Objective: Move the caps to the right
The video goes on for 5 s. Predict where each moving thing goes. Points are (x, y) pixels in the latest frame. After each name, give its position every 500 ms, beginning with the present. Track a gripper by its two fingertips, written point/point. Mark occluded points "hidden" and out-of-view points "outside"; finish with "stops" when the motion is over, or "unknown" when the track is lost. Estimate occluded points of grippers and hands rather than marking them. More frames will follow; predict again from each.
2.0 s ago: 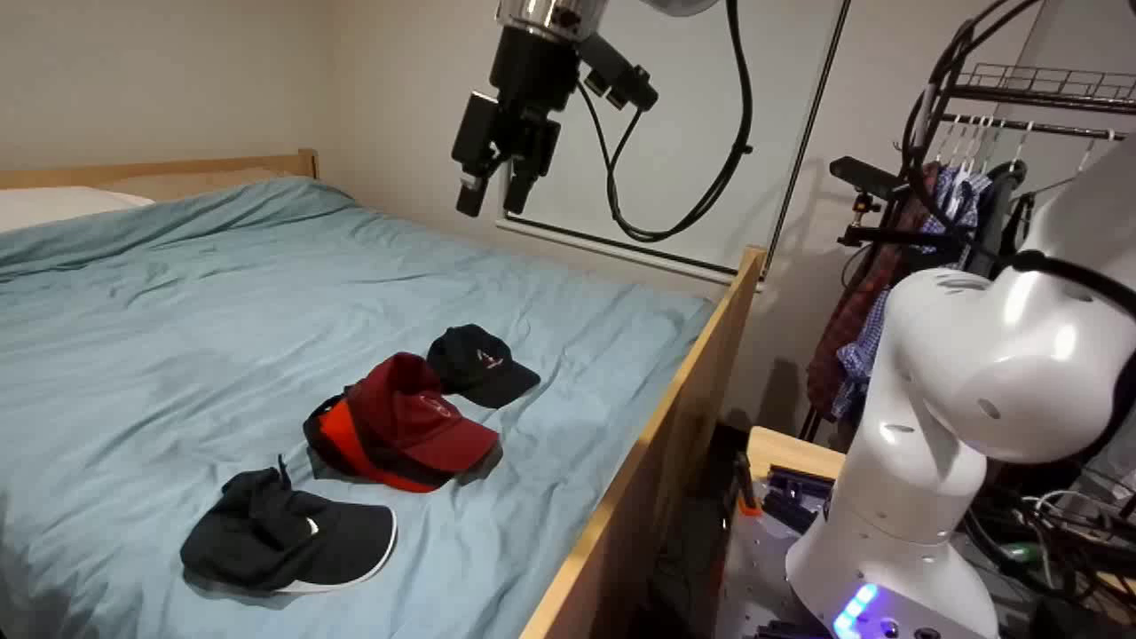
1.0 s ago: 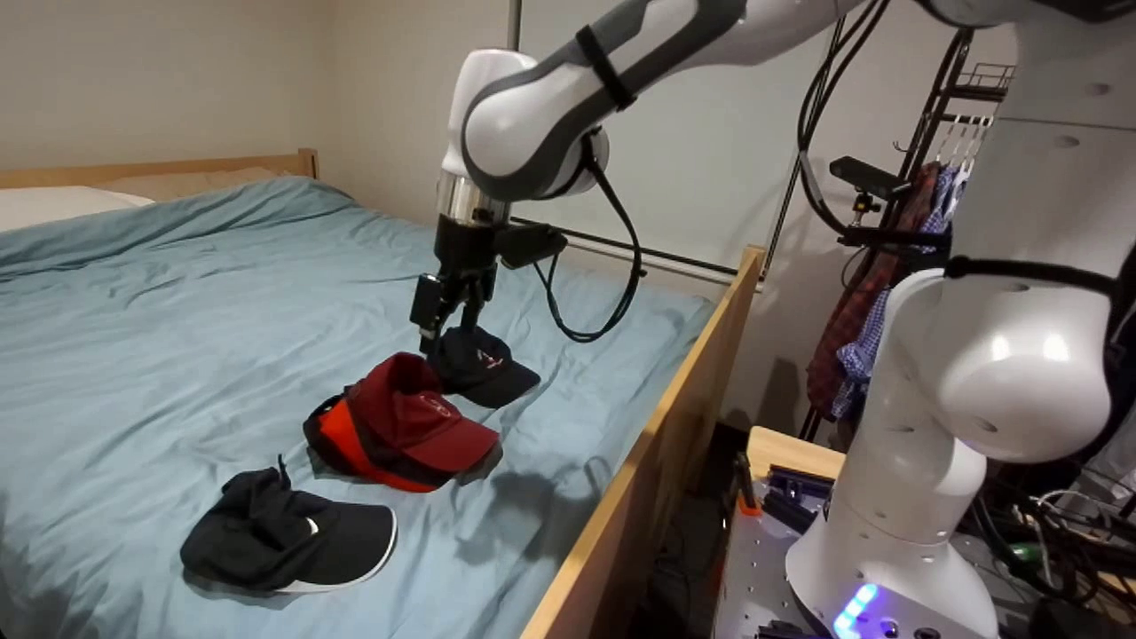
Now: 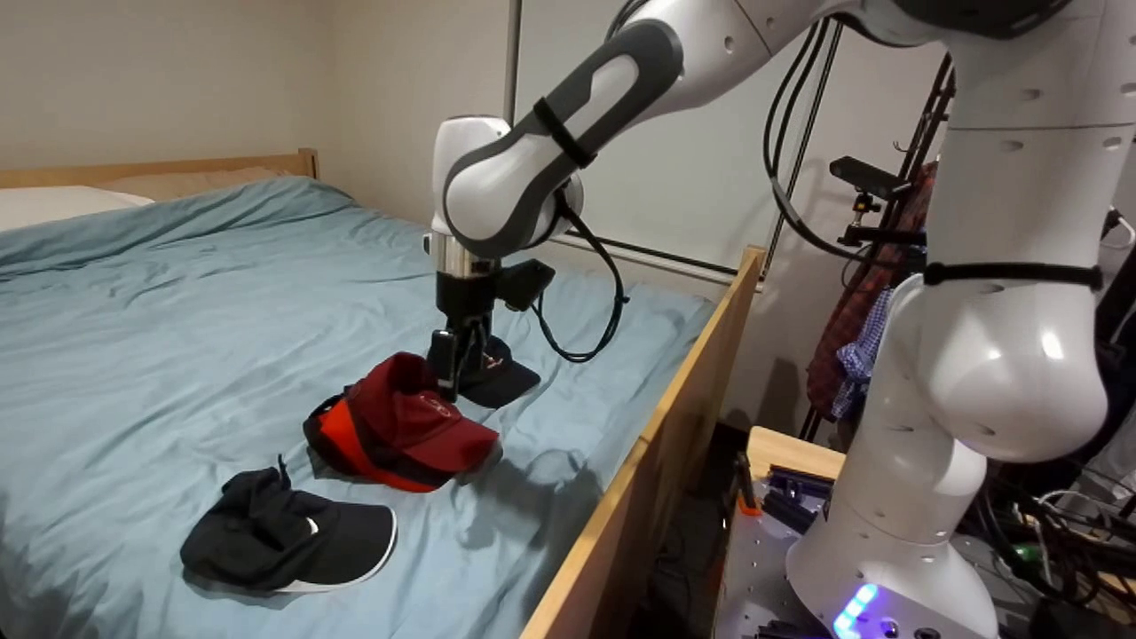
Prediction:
maroon cap: (419, 414) (419, 414) (419, 414) (419, 414) (415, 414) (407, 414) (398, 415) (372, 405) (344, 388) stops
red and black cap with S logo: (383, 438) (383, 438) (383, 438) (383, 438) (381, 438) (375, 438) (370, 438) (354, 434) (333, 428) stops
black cap with red and white logo: (401, 442) (401, 442) (401, 442) (401, 442) (397, 442) (388, 442) (378, 442) (359, 440) (338, 437) stops
gripper: (474, 370)/(449, 398) (479, 384)/(469, 413) (463, 377)/(472, 416) (450, 381)/(462, 421) (473, 392)/(489, 429) (477, 430)/(495, 465) (450, 420)/(474, 455) (431, 415)/(452, 444) (415, 399)/(421, 411) (411, 404)/(412, 406) (405, 403)/(405, 405)

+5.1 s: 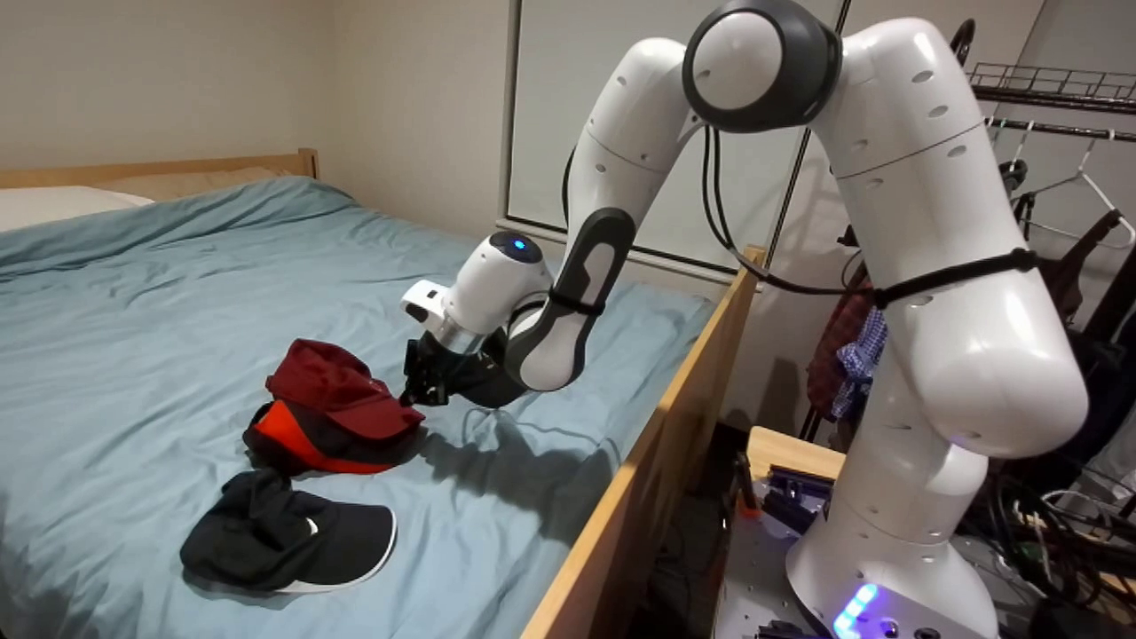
maroon cap: (341, 390) (341, 390) (341, 390) (341, 391) (351, 393) (363, 391) (381, 388) (399, 388) (413, 390) (411, 388) (406, 383)
gripper: (405, 402)/(405, 404) (394, 413)/(401, 434) (379, 394)/(391, 438) (360, 381)/(368, 428) (380, 406)/(388, 451) (385, 404)/(393, 449) (399, 406)/(408, 450) (431, 391)/(440, 433) (441, 389)/(449, 430) (434, 385)/(439, 428) (433, 397)/(434, 422)

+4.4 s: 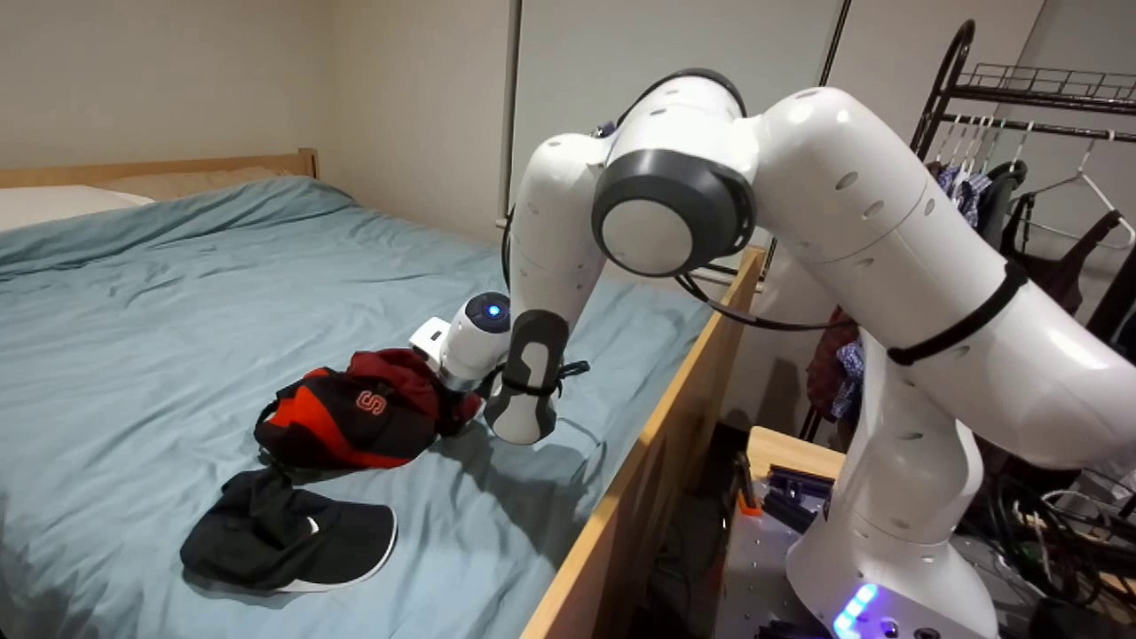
maroon cap: (412, 389) (407, 384) (401, 380) (409, 354) (433, 266) (450, 264) (464, 298) (481, 328) (506, 320) (531, 311) (542, 322)
gripper: (435, 385)/(440, 427) (433, 395)/(435, 424) (426, 395)/(426, 404) (407, 359)/(407, 360) (438, 272)/(437, 274) (466, 265)/(466, 267) (478, 299)/(477, 301) (481, 331)/(480, 332) (502, 278)/(501, 280) (538, 298)/(537, 299) (549, 327)/(548, 328)

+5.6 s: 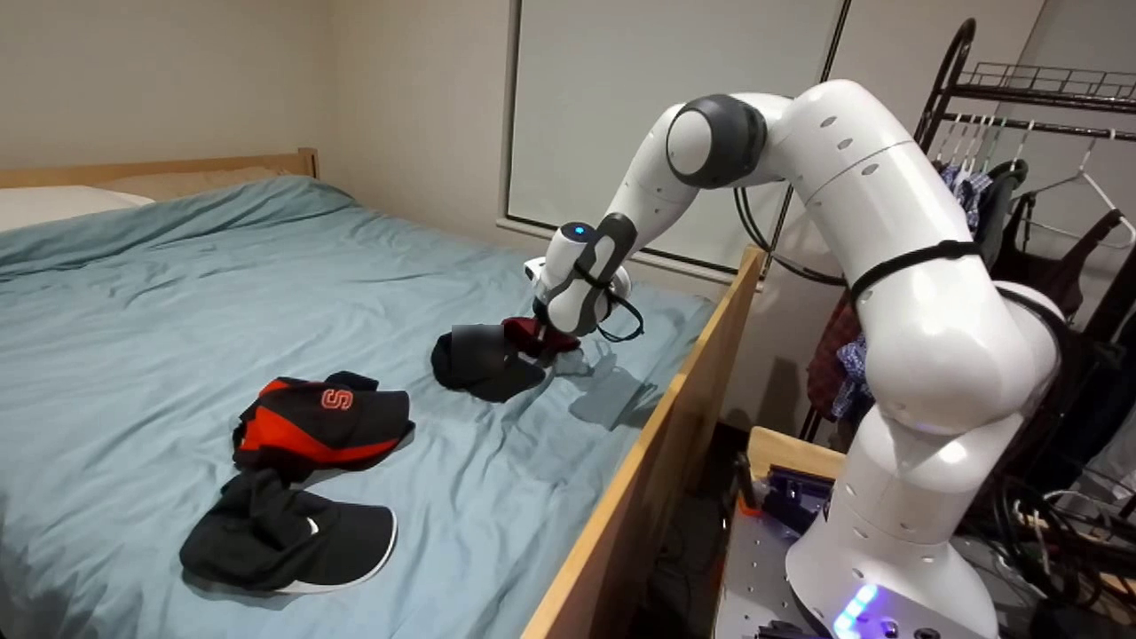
black Nike cap with white trim: (286, 534) (286, 534) (286, 534) (286, 534) (286, 534) (286, 534) (286, 534) (284, 537) (280, 540) (278, 541) (263, 539)
gripper: (535, 343)/(535, 344) (547, 339)/(548, 346) (552, 350)/(563, 367) (560, 342)/(576, 356) (490, 349)/(497, 360) (402, 408)/(398, 434) (392, 432)/(389, 461) (344, 502)/(329, 542) (282, 503)/(261, 552) (280, 518)/(267, 548) (259, 511)/(257, 515)

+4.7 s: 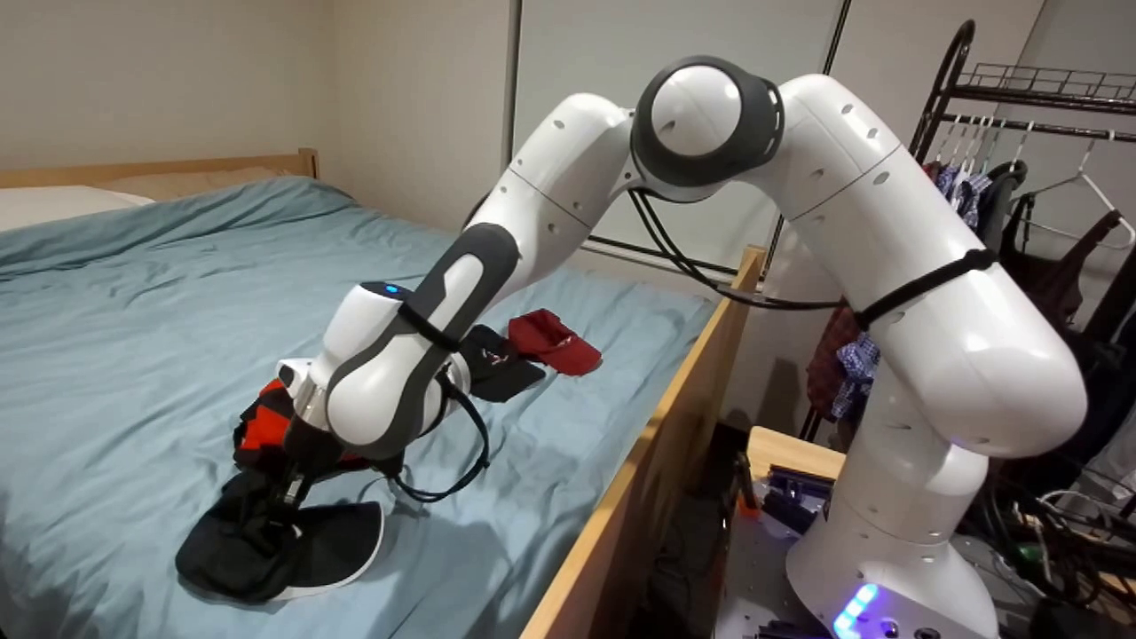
black Nike cap with white trim: (277, 541) (250, 536) (295, 455) (344, 367) (408, 306) (467, 335) (484, 350) stops
gripper: (278, 517)/(270, 534) (238, 493)/(237, 494) (233, 408)/(231, 409) (304, 296)/(302, 297) (416, 268)/(415, 268) (481, 301)/(479, 302) (498, 333)/(497, 333) (504, 316)/(497, 316) (431, 330)/(411, 331) (389, 381)/(365, 389) (391, 381)/(363, 386)

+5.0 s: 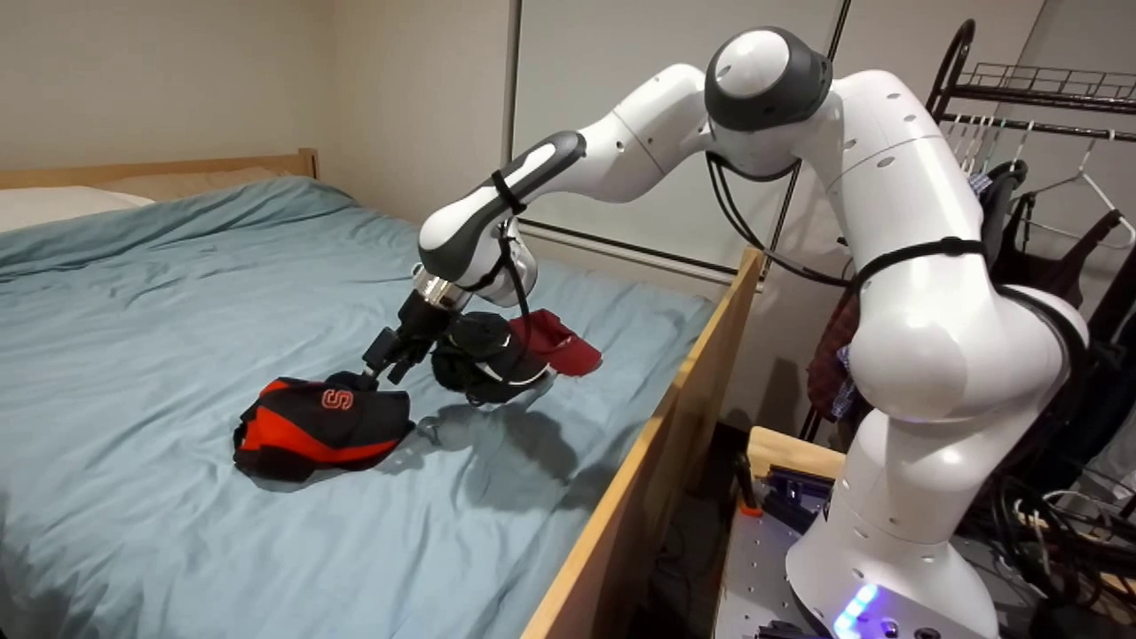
red and black cap with S logo: (325, 421) (325, 421) (319, 422) (313, 423) (307, 424) (309, 408) (341, 300) (438, 262) (503, 255) (514, 289) (529, 294)
black cap with red and white logo: (325, 428) (325, 428) (323, 430) (320, 432) (318, 435) (321, 431) (344, 376) (342, 384) stops
gripper: (391, 381)/(363, 386) (411, 362)/(375, 357) (425, 394)/(386, 383) (405, 412)/(366, 398) (371, 411)/(351, 401) (354, 383)/(350, 381) (377, 280)/(374, 278) (472, 235)/(470, 233) (538, 232)/(537, 230) (538, 280)/(536, 278) (560, 274)/(558, 272)

